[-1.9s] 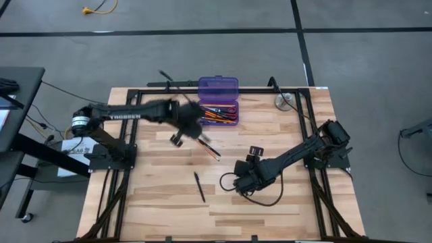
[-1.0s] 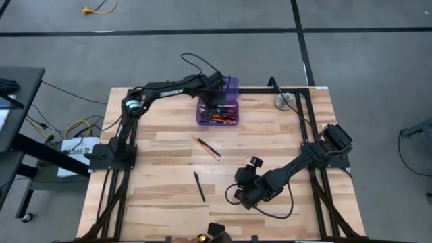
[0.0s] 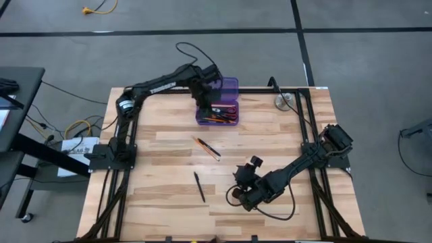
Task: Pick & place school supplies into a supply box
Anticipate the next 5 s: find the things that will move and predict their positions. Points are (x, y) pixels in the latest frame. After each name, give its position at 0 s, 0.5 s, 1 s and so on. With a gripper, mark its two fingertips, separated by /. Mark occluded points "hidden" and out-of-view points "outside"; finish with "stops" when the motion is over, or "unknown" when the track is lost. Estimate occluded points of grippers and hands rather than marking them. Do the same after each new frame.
robot's left gripper: (212, 115)/(211, 118) (194, 131)/(192, 134) (167, 138)/(165, 143) (158, 144)/(156, 149) (152, 151)/(149, 155) (150, 155)/(146, 159) stops
robot's right gripper: (234, 173)/(237, 167) (230, 162)/(235, 156) (219, 164)/(225, 159) (204, 181)/(206, 174) (196, 186)/(199, 179) (186, 195)/(191, 189) (189, 191)/(195, 186) (191, 188)/(197, 184) (193, 186)/(198, 182) (194, 187)/(201, 181) (196, 187)/(203, 181)

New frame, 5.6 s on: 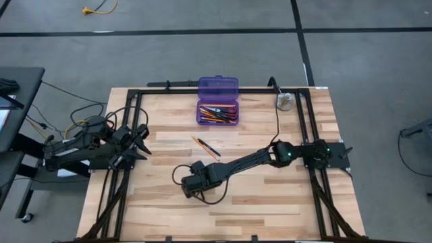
black pen: (200, 187) (201, 186) (205, 185) (205, 189) (185, 208) (174, 217) stops
robot's left gripper: (151, 154)/(147, 158) (151, 154)/(147, 158) (151, 154)/(147, 158) (151, 154)/(147, 158) (151, 153)/(148, 157) (152, 154)/(149, 158) (153, 153)/(149, 158) (164, 159)/(159, 166) (169, 173)/(165, 180) (168, 189)/(164, 197) (171, 195)/(167, 203)
robot's right gripper: (200, 186)/(204, 184) (202, 184)/(203, 183) (204, 182)/(204, 182) (212, 173)/(212, 173) (214, 154)/(214, 154) (205, 161)/(206, 160) (201, 172)/(203, 170) (204, 178)/(205, 175) (207, 168)/(207, 166) (203, 176)/(204, 173) (207, 192)/(207, 189)

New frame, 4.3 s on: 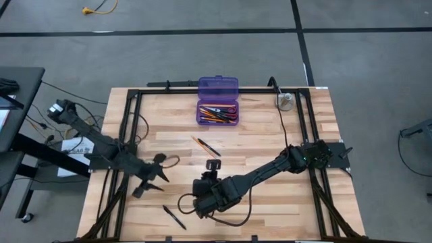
robot's left gripper: (169, 183)/(164, 190) (169, 191)/(165, 199) (173, 198)/(169, 206) (175, 198)/(172, 206) (175, 199)/(172, 207) (175, 201)/(172, 209) (176, 203)/(172, 212) (175, 211)/(170, 220) (176, 214)/(171, 223) (176, 213)/(172, 221) (175, 217)/(174, 220)
robot's right gripper: (203, 176)/(203, 173) (205, 182)/(205, 179) (218, 206)/(218, 203) (230, 193)/(230, 190) (248, 171)/(249, 169) (243, 180)/(243, 178) (238, 185)/(238, 182) (238, 186)/(238, 183) (238, 188)/(238, 186) stops

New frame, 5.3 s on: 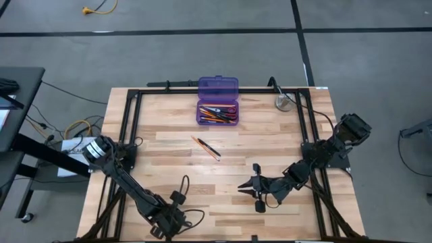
black pen: (175, 217) (181, 213) (195, 174) (209, 134) (218, 110) stops
robot's left gripper: (175, 219)/(174, 219) (180, 211)/(180, 211) (197, 170)/(196, 171) (209, 123)/(209, 123) (219, 115)/(219, 116) (216, 110)/(216, 113) (211, 112)/(210, 116) (203, 124)/(202, 129) (192, 149)/(191, 154) (189, 156)/(188, 162) (189, 157)/(188, 162)
robot's right gripper: (238, 191)/(238, 188) (240, 196)/(239, 194) (240, 195)/(239, 192) (233, 179)/(233, 176) (233, 173)/(233, 171) (235, 174)/(235, 172) (233, 175)/(233, 172) (222, 156)/(223, 153) (222, 151)/(223, 148) (210, 152)/(211, 146) (208, 152)/(210, 146)

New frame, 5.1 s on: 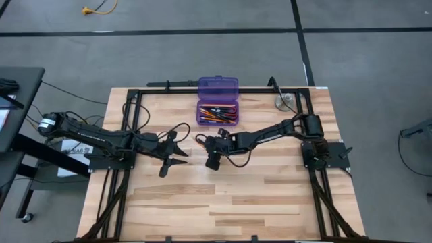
black pen: (209, 147) (209, 147) (209, 147) (208, 147) (209, 146) (213, 134) (217, 113) stops
orange pencil: (206, 148) (206, 148) (206, 155) (204, 168) (200, 173) (202, 171) stops
robot's left gripper: (189, 157)/(188, 162) (189, 157)/(188, 162) (189, 157)/(188, 162) (188, 157)/(187, 163) (188, 157)/(187, 163) (188, 157)/(187, 163) (188, 157)/(187, 162) (188, 157)/(187, 162) (190, 156)/(190, 162) (206, 171)/(205, 176) (209, 181)/(207, 186)
robot's right gripper: (207, 152)/(210, 146) (208, 149)/(210, 144) (207, 148)/(209, 144) (208, 148)/(210, 143) (210, 146)/(211, 145) (214, 137)/(214, 136) (220, 115)/(220, 115) (220, 118)/(222, 113) (228, 121)/(231, 114) (243, 139)/(245, 131) (245, 148)/(247, 141)

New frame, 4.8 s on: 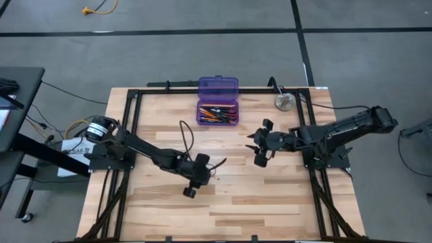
orange pencil: (203, 170) (203, 170) (203, 170) (203, 170) (203, 170) (204, 170) (205, 163) (207, 156) (208, 151) stops
robot's left gripper: (209, 179)/(207, 184) (206, 177)/(205, 182) (203, 166)/(201, 171) (201, 167)/(200, 171) (200, 167)/(199, 170) (201, 168)/(200, 169) (204, 165)/(204, 165) (207, 141)/(207, 141) (210, 133)/(210, 133) (209, 148)/(207, 154) (211, 149)/(209, 156)
robot's right gripper: (245, 145)/(247, 137) (245, 151)/(247, 143) (245, 150)/(247, 143) (245, 150)/(247, 143) (245, 150)/(247, 143) (245, 151)/(247, 143) (247, 151)/(248, 143) (251, 153)/(252, 145) (253, 163)/(253, 155) (253, 168)/(253, 159) (253, 168)/(253, 159)

